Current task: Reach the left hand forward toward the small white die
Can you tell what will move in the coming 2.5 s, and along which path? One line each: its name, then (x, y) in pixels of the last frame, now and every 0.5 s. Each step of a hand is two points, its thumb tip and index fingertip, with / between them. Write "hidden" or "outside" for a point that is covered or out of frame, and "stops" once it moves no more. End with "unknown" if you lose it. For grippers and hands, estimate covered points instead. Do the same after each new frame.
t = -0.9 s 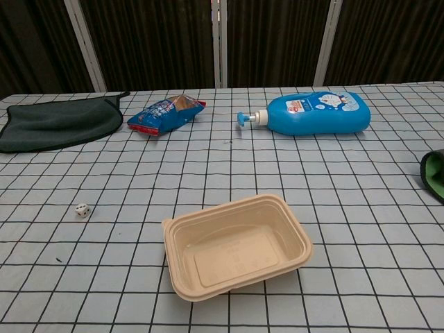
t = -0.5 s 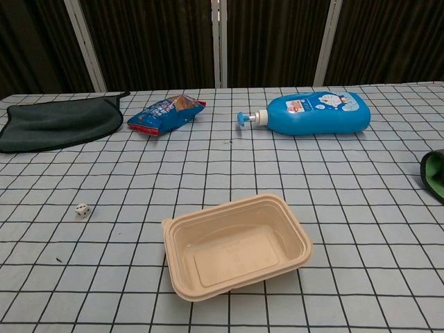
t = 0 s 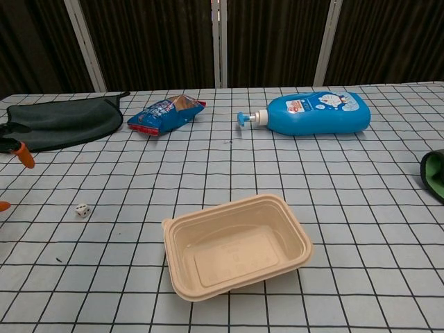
small white die: (83, 210) (83, 210) (82, 211) (88, 198) (120, 182) (157, 185)
left robot hand: (9, 205)/(32, 166) (65, 211)/(82, 186) (75, 215)/(86, 199) (86, 203)/(94, 193) (109, 175)/(120, 155) (132, 158)/(147, 124)

